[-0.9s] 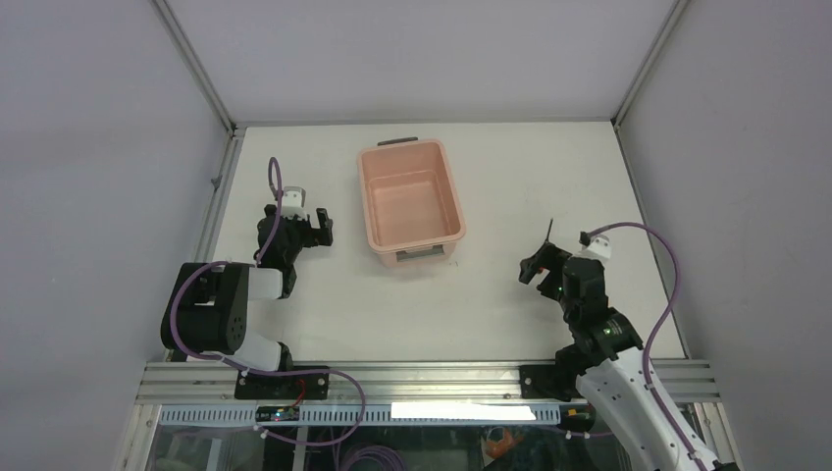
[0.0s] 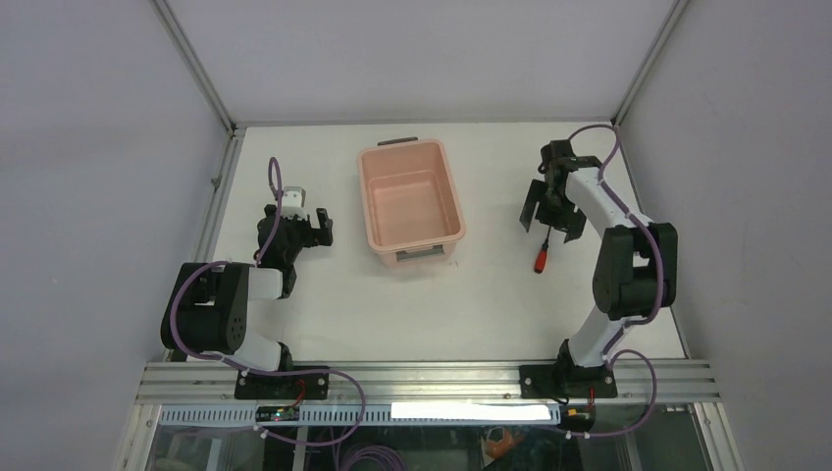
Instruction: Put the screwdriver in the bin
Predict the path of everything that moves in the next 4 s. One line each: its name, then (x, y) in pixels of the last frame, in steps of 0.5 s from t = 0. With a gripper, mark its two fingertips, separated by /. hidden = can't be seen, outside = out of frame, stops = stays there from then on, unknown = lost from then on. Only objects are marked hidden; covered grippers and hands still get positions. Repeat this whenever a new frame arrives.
red-handled screwdriver: (545, 246) (545, 246) (537, 194) (432, 187) hidden (419, 226) stops
robot's right gripper: (531, 228)/(564, 238) (542, 256)/(543, 257) (552, 196)/(556, 196) (425, 187)/(429, 187) (416, 240)/(420, 239) (411, 233)/(429, 230) (422, 176)/(460, 168) (512, 232)/(548, 235) (527, 233)/(563, 240)

